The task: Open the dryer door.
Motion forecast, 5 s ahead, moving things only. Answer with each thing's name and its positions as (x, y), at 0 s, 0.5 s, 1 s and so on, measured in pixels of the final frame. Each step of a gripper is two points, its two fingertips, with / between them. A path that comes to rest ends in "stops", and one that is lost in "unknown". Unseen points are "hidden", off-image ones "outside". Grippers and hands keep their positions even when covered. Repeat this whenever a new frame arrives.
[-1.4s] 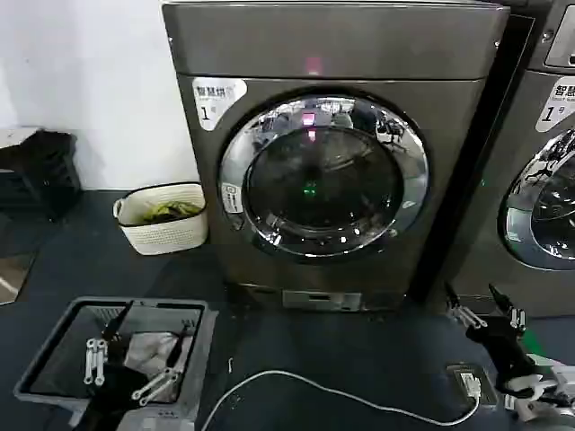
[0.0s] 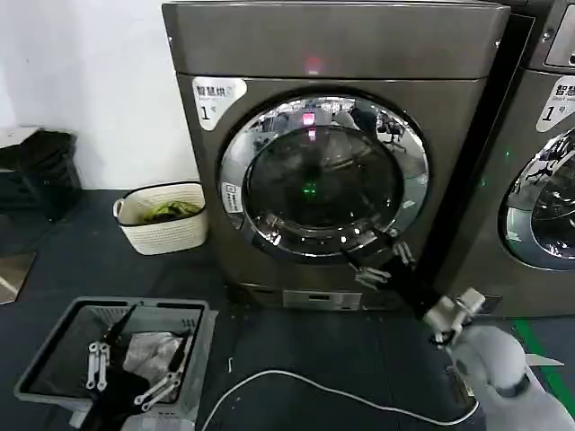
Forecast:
round chrome-rimmed dryer door: (323, 177) (323, 177) (323, 177) (323, 177) (323, 177) (323, 177) (323, 181) (314, 196) (335, 223) (360, 249) (393, 266)
robot's left gripper: (138, 314)/(187, 336) (138, 317)/(187, 338) (139, 321)/(188, 341) (139, 321)/(189, 341) (139, 323)/(189, 343) (137, 325)/(188, 345) (137, 325)/(187, 345) (125, 319)/(176, 337) (112, 290)/(160, 307) (166, 253)/(205, 275) (228, 245)/(259, 272)
robot's right gripper: (334, 241)/(361, 221) (299, 223)/(324, 203) (270, 213)/(294, 192) (247, 210)/(270, 189) (231, 206)/(254, 185) (217, 203)/(239, 182) (204, 212)/(223, 187) (205, 260)/(216, 225) (252, 336)/(244, 287) (327, 381)/(314, 320) (393, 323)/(403, 275)

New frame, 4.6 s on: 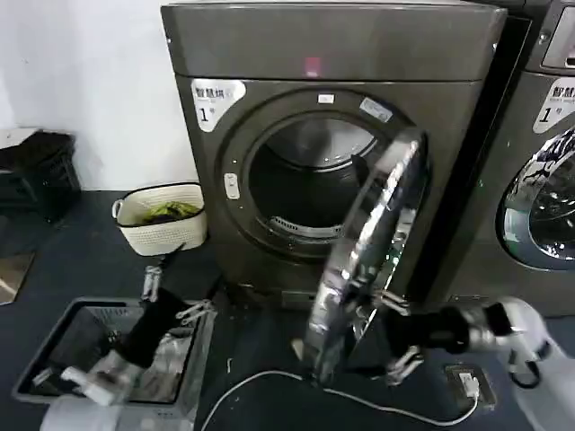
round chrome-rimmed dryer door: (367, 254) (400, 268) (417, 274) (497, 271) (532, 246) stops
robot's left gripper: (180, 251)/(217, 275) (242, 247)/(272, 275) (321, 254)/(345, 289) (413, 261)/(436, 304) (493, 279)/(514, 328) (461, 255)/(484, 292) (470, 262)/(496, 301) (393, 278)/(416, 322) (253, 313)/(254, 349) (166, 341)/(139, 347) (149, 336)/(119, 341)
robot's right gripper: (343, 369)/(334, 309) (415, 309)/(433, 265) outside outside outside stops

